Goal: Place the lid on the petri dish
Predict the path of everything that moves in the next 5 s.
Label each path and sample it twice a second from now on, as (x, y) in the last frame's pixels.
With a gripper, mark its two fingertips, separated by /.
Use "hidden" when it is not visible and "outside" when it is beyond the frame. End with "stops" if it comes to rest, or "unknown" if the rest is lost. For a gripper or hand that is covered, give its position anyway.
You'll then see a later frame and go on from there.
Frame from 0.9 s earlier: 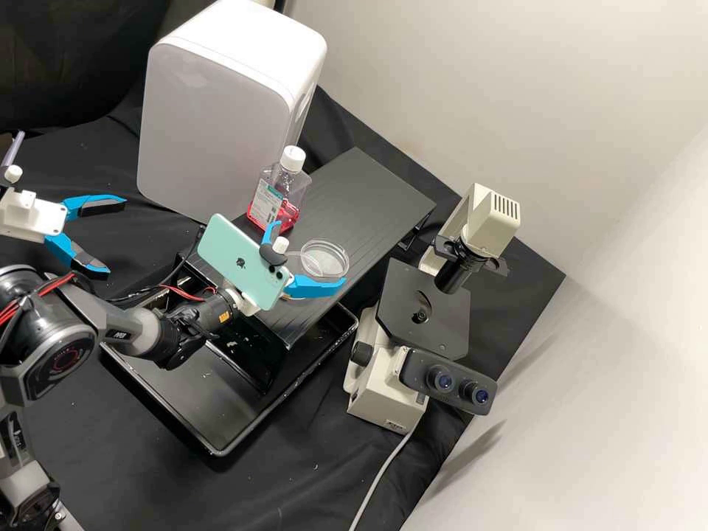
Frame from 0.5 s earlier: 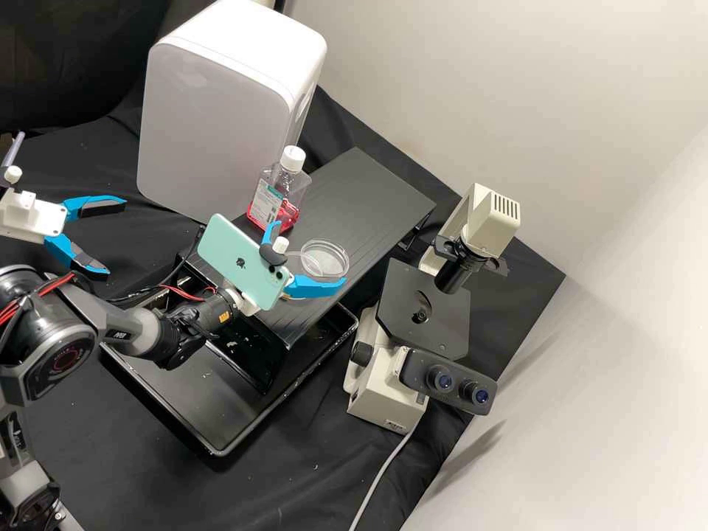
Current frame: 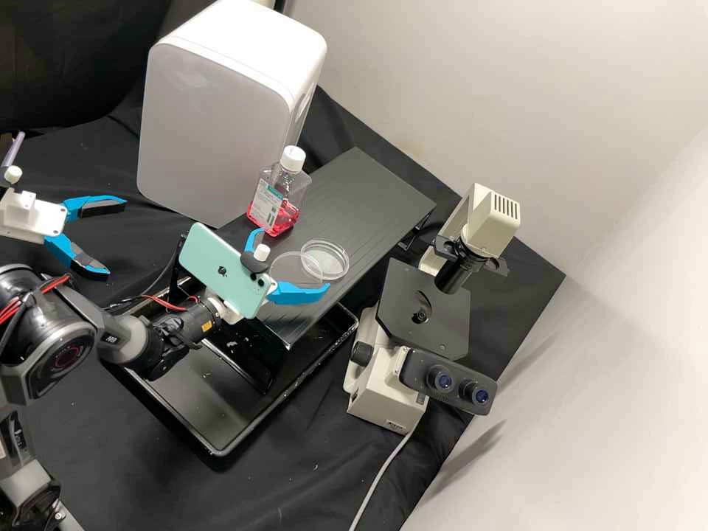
clear petri dish lid: (295, 274) (295, 274) (295, 274) (295, 274) (295, 274) (295, 274) (300, 274) (298, 275) (297, 275) (310, 266) (324, 257)
robot's right gripper: (326, 289)/(261, 232) (315, 298)/(251, 243) (327, 311)/(267, 253) (330, 307)/(270, 249) (325, 297)/(281, 255) (322, 294)/(277, 251) (325, 298)/(280, 254) (349, 277)/(304, 232) (357, 284)/(316, 240) (344, 272)/(302, 229) (345, 269)/(302, 228)

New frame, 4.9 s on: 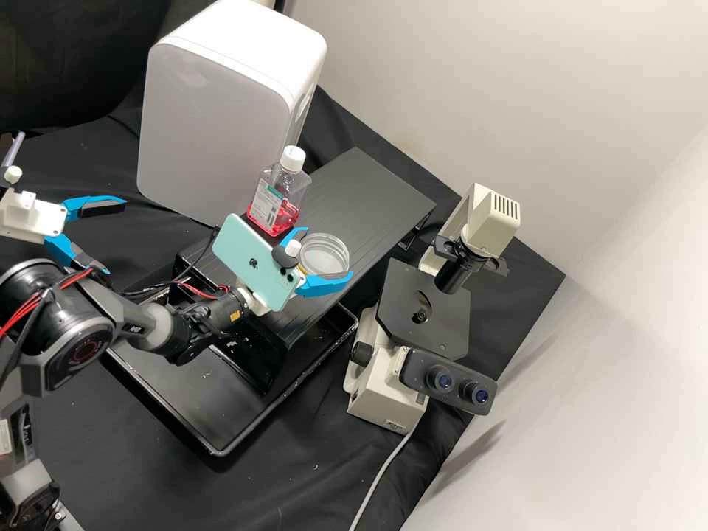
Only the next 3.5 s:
robot's right gripper: (347, 278)/(302, 233) (356, 284)/(315, 240) (348, 274)/(307, 230) (344, 268)/(300, 227) (352, 269)/(310, 227) (351, 272)/(310, 231) (355, 280)/(299, 227) (355, 281)/(299, 227)

